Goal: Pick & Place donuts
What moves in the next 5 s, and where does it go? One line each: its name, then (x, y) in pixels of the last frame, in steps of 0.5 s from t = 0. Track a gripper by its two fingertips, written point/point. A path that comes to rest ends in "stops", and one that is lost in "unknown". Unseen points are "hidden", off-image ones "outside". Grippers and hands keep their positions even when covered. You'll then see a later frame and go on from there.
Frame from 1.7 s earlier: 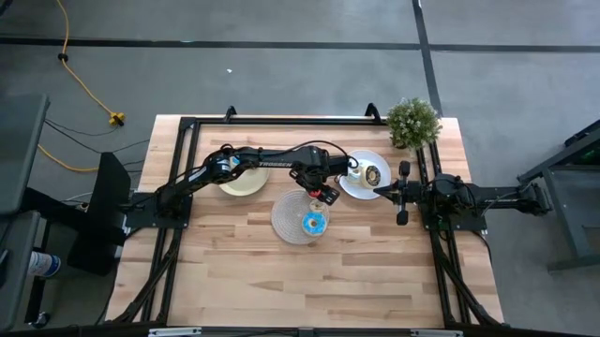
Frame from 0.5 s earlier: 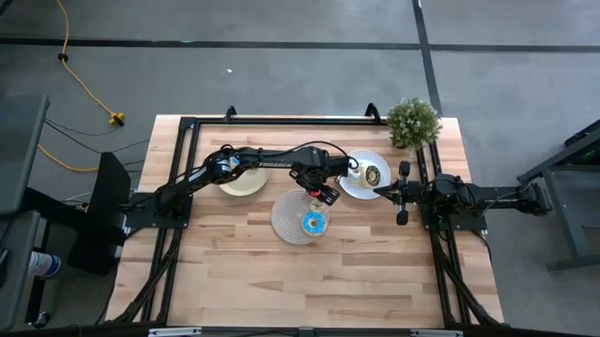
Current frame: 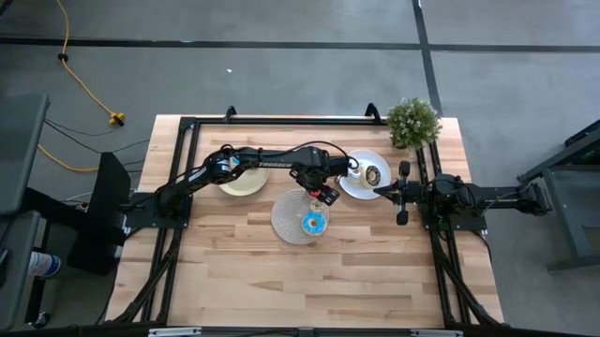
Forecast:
small red donut: (315, 193) (314, 192) (314, 191) (312, 188) (304, 174) (289, 158) (263, 157) (249, 163) (245, 166) (241, 168) (239, 170)
robot's left gripper: (309, 187)/(319, 196) (309, 185)/(320, 194) (310, 185)/(319, 193) (311, 185)/(318, 191) (304, 168)/(312, 174) (287, 150)/(294, 157) (264, 150)/(271, 157) (249, 161)/(257, 167) (245, 169)/(252, 174) (242, 170)/(249, 175) (239, 167)/(246, 172)

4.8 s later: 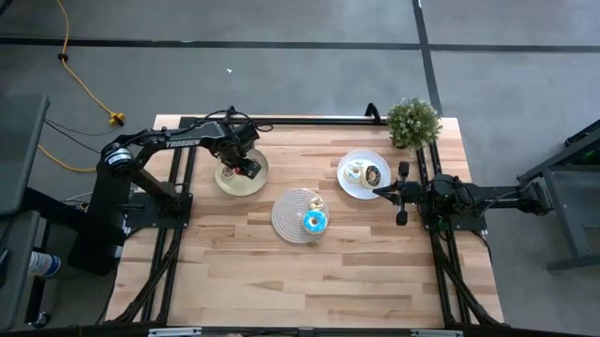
robot's left gripper: (240, 167)/(247, 172) (238, 169)/(245, 174) (239, 169)/(246, 174) (237, 167)/(246, 174) (238, 162)/(248, 170) (246, 146)/(256, 156) (265, 149)/(278, 155) (290, 177)/(304, 182) (306, 193)/(320, 199) (313, 200)/(326, 207) (313, 202)/(325, 211)

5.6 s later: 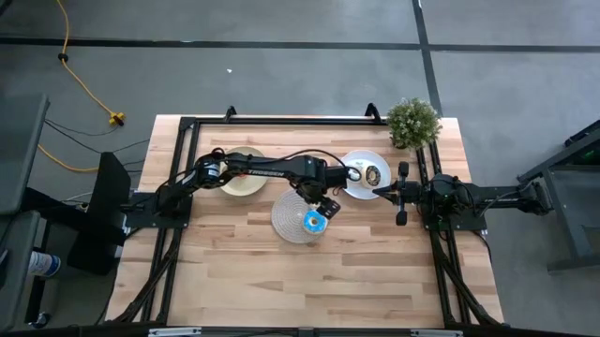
small cream donut: (317, 203) (317, 203) (317, 203) (317, 203) (317, 203) (317, 203) (315, 204) (315, 203) (310, 194) (291, 176) (263, 170)
robot's left gripper: (312, 200)/(322, 210) (314, 197)/(324, 208) (311, 190)/(325, 205) (308, 195)/(324, 209) (309, 197)/(323, 210) (311, 200)/(322, 210) (312, 201)/(321, 209) (313, 200)/(321, 208) (309, 190)/(317, 197) (289, 168)/(298, 175) (262, 166)/(271, 172)

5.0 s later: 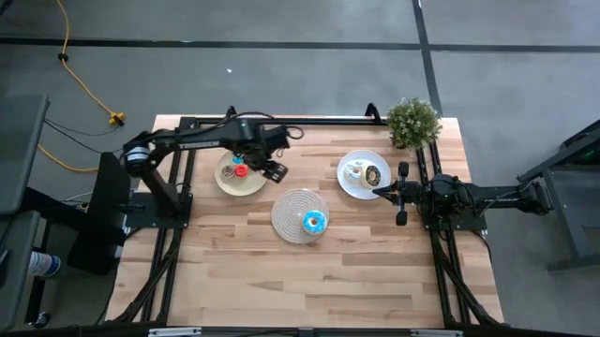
small cream donut: (263, 170) (252, 176) (250, 177) (250, 178) (251, 178) (253, 177) (253, 177) (253, 177) hidden (253, 177) (253, 177)
robot's left gripper: (262, 166)/(271, 172) (250, 175)/(259, 179) (248, 174)/(257, 179) (249, 174)/(257, 180) (247, 171)/(259, 182) (260, 165)/(269, 177) (285, 164)/(286, 180) (296, 192)/(289, 209) (307, 217)/(294, 231) (317, 220)/(303, 232) (316, 223)/(301, 233)

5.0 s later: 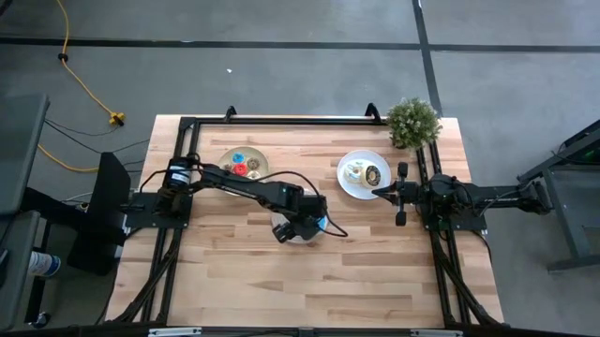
robot's left gripper: (316, 223)/(301, 233) (316, 223)/(302, 234) (313, 223)/(299, 234) (312, 222)/(302, 231) (310, 223)/(303, 230) (311, 218)/(306, 224) (325, 205)/(321, 210) (345, 175)/(343, 181) (353, 175)/(352, 181) (354, 178)/(354, 185) (353, 175)/(351, 188)

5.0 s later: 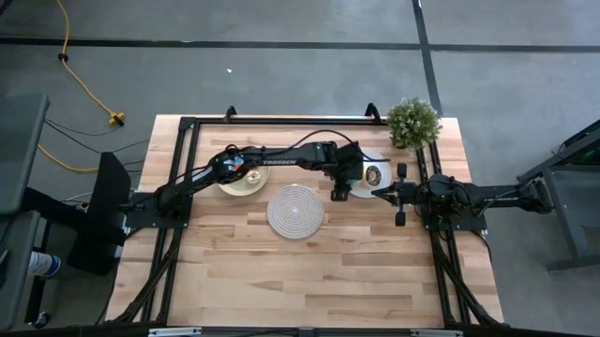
robot's left gripper: (353, 175)/(351, 188) (353, 180)/(351, 193) (352, 178)/(349, 191) (352, 176)/(349, 189) (355, 180)/(352, 193) (354, 176)/(351, 189) (354, 174)/(352, 187) (357, 166)/(355, 180) (339, 187)/(336, 202) (316, 205)/(311, 221) (286, 211)/(281, 226)

